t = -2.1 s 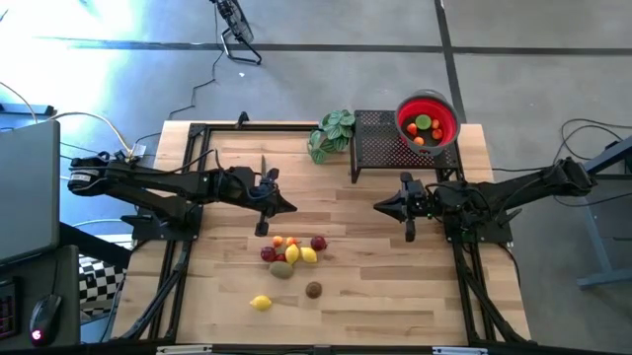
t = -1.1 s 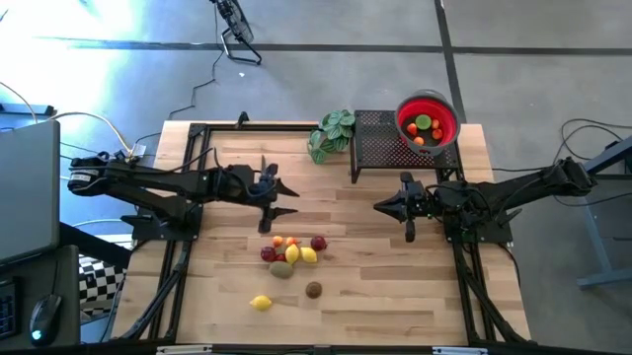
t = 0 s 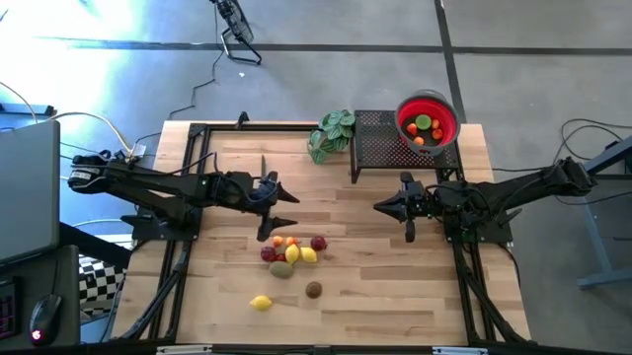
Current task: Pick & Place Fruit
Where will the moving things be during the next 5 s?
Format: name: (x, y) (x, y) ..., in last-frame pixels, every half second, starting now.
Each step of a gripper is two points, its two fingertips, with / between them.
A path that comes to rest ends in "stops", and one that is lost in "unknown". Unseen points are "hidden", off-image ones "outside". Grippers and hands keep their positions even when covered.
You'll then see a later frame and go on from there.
robot's left gripper: (299, 202)/(298, 222) (310, 205)/(309, 224) (318, 212)/(317, 230) (324, 224)/(324, 241) (322, 233)/(323, 248) stops

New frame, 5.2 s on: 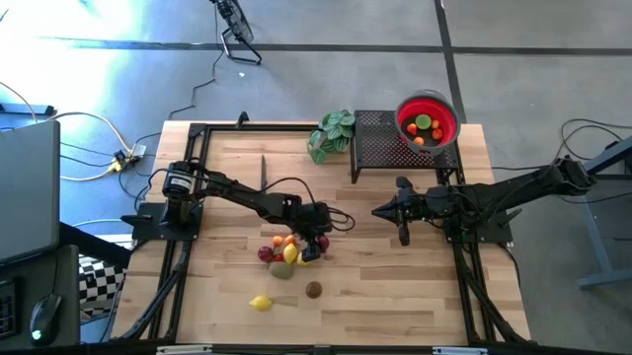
dark red plum: (321, 243) (321, 242) (322, 242) (324, 237) (333, 216) (348, 181) (348, 163) stops
robot's left gripper: (323, 237)/(323, 252) (322, 238)/(323, 252) (323, 239)/(324, 251) (326, 238)/(327, 250) (337, 212)/(337, 225) (352, 178)/(352, 190) (354, 160)/(354, 167) stops
robot's right gripper: (371, 212)/(371, 212) (371, 213)/(371, 212) (371, 213)/(371, 212) (371, 213)/(371, 212) (372, 220)/(372, 220) (372, 215)/(372, 215) (370, 192)/(370, 192) (365, 195)/(368, 182) (356, 197)/(361, 176) (358, 190)/(365, 170) (353, 182)/(362, 163)

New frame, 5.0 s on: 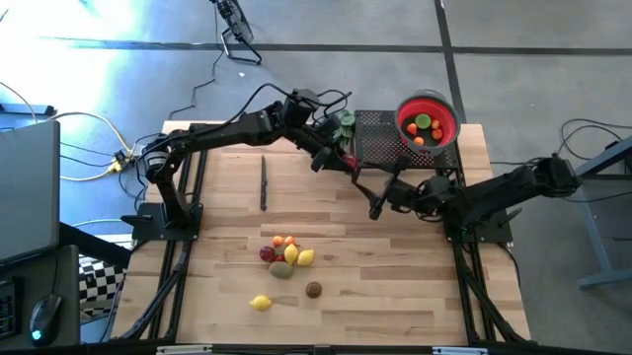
dark red plum: (348, 162) (347, 162) (347, 163) (347, 165) (347, 165) (347, 165) (348, 163) (348, 162) (349, 159) (363, 145) (396, 124)
robot's left gripper: (353, 164)/(352, 170) (353, 164)/(352, 171) (352, 165)/(352, 171) (352, 167)/(351, 173) (352, 167)/(352, 173) (352, 166)/(351, 172) (353, 163)/(353, 169) (353, 159)/(354, 169) (355, 152)/(357, 164) (341, 132)/(341, 149) (330, 137)/(332, 152)
robot's right gripper: (353, 182)/(362, 163) (346, 178)/(357, 160) (341, 178)/(351, 160) (339, 176)/(349, 157) (341, 173)/(349, 158) (341, 173)/(348, 158) (341, 172)/(349, 157) (341, 172)/(349, 157) (342, 168)/(350, 153) (354, 150)/(365, 138) (386, 123)/(401, 117)

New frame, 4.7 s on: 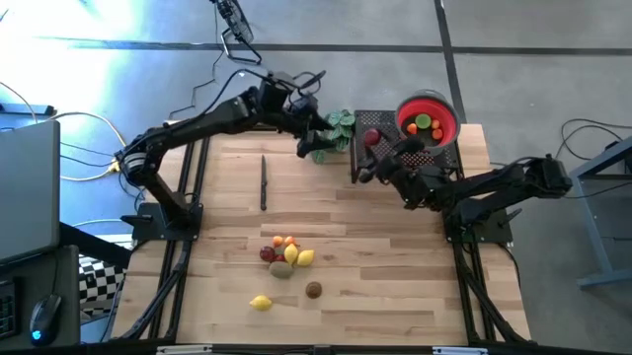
dark red plum: (371, 137) (413, 115) (427, 114) (425, 124) (424, 134) stops
robot's left gripper: (334, 130)/(335, 146) (329, 136)/(332, 150) (329, 135)/(331, 150) (329, 135)/(331, 150) (329, 133)/(331, 148) (330, 130)/(332, 146) (329, 130)/(332, 146) (328, 126)/(332, 142) (326, 125)/(332, 140) (297, 140)/(299, 147) (282, 163)/(282, 167)
robot's right gripper: (363, 140)/(376, 130) (402, 114)/(418, 111) (417, 113)/(433, 112) (419, 111)/(442, 112) (401, 119)/(422, 116) (371, 146)/(386, 137) (346, 179)/(353, 164) (343, 194)/(348, 180) (343, 195)/(346, 186) (345, 194)/(345, 193) (344, 199)/(344, 198)

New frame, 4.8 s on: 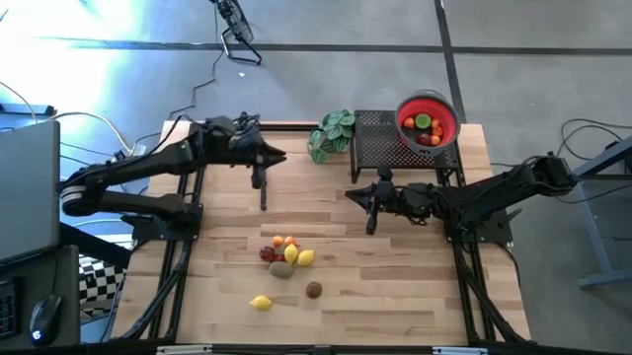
robot's left gripper: (285, 154)/(286, 158) (284, 179)/(283, 182) (284, 181)/(284, 184) (283, 182)/(283, 185) (284, 180)/(284, 184) (284, 181)/(283, 184) (283, 179)/(283, 182) (283, 180)/(283, 184) (283, 179)/(283, 182) (262, 181)/(262, 185) (235, 187)/(235, 191)
robot's right gripper: (345, 194)/(345, 193) (343, 203)/(343, 202) (343, 203)/(343, 202) (343, 203)/(343, 202) (344, 202)/(344, 201) (343, 201)/(343, 200) (340, 199)/(340, 199) (333, 209)/(333, 209) (333, 208)/(333, 208) (334, 205)/(334, 205) (326, 203)/(326, 203)

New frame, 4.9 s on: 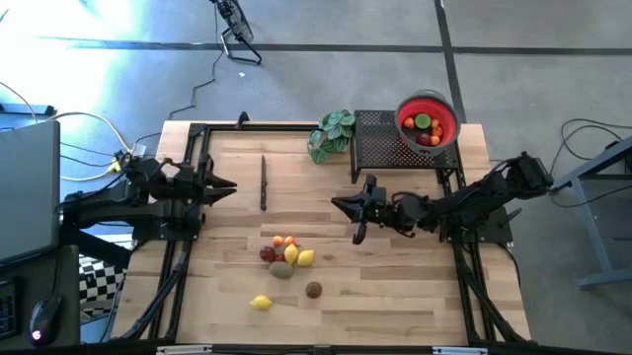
robot's right gripper: (332, 201)/(332, 201) (320, 208)/(320, 208) (320, 216)/(320, 216) (318, 219)/(318, 219) (317, 219)/(317, 219) (316, 218)/(316, 218) (298, 234)/(298, 234) (295, 242)/(295, 242) (299, 245)/(298, 235) (301, 256)/(297, 236) (302, 264)/(298, 246)

